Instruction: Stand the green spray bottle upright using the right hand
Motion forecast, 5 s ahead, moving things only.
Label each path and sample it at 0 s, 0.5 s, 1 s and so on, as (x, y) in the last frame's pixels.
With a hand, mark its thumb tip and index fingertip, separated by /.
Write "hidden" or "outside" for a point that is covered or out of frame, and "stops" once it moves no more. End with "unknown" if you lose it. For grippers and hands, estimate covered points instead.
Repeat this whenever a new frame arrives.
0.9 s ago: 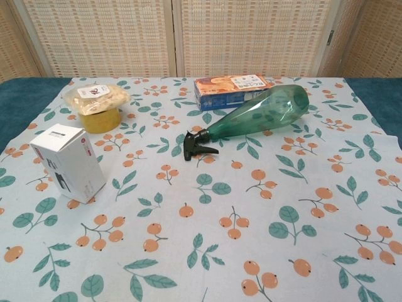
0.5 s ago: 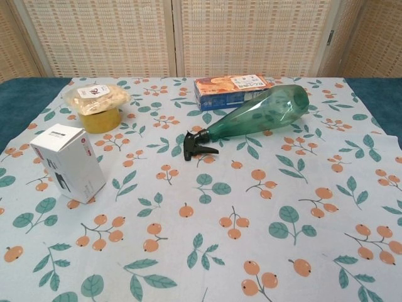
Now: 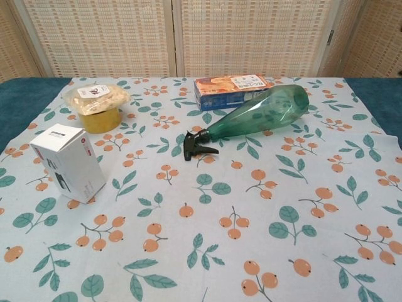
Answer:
green spray bottle: (256, 116) (256, 116) (256, 116) (256, 116) (256, 116) (259, 120) (250, 118) (234, 99) (238, 70) (266, 59) (284, 78)
right robot hand: outside (276, 87)/(255, 53) (250, 118)/(227, 90) (239, 128)/(214, 100) (237, 142)/(216, 115) (236, 141)/(231, 118) (229, 133)/(225, 111) (219, 109)/(217, 82) (227, 73)/(245, 44) (258, 46)/(282, 20) (277, 51)/(299, 29)

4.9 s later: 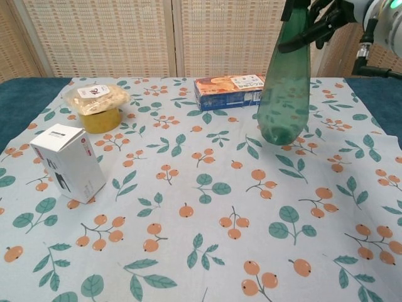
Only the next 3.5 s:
green spray bottle: (288, 75) (271, 88) (270, 93) (270, 96) stops
right robot hand: (280, 48)/(301, 26) (267, 61)/(289, 42) (264, 67)/(287, 46) (264, 72)/(287, 50) (266, 76)/(289, 53) (268, 86)/(289, 55) (285, 95)/(298, 50) outside

